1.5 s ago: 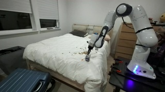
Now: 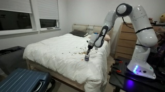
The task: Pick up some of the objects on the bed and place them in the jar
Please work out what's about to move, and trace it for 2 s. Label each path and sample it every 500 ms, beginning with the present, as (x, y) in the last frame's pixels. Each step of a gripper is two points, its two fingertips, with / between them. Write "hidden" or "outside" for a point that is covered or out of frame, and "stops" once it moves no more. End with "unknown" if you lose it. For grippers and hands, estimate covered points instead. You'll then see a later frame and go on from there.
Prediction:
gripper: (87, 54)/(87, 54) (86, 52)/(86, 52) (86, 46)/(86, 46) (90, 42)/(88, 43) (93, 43)/(91, 45)

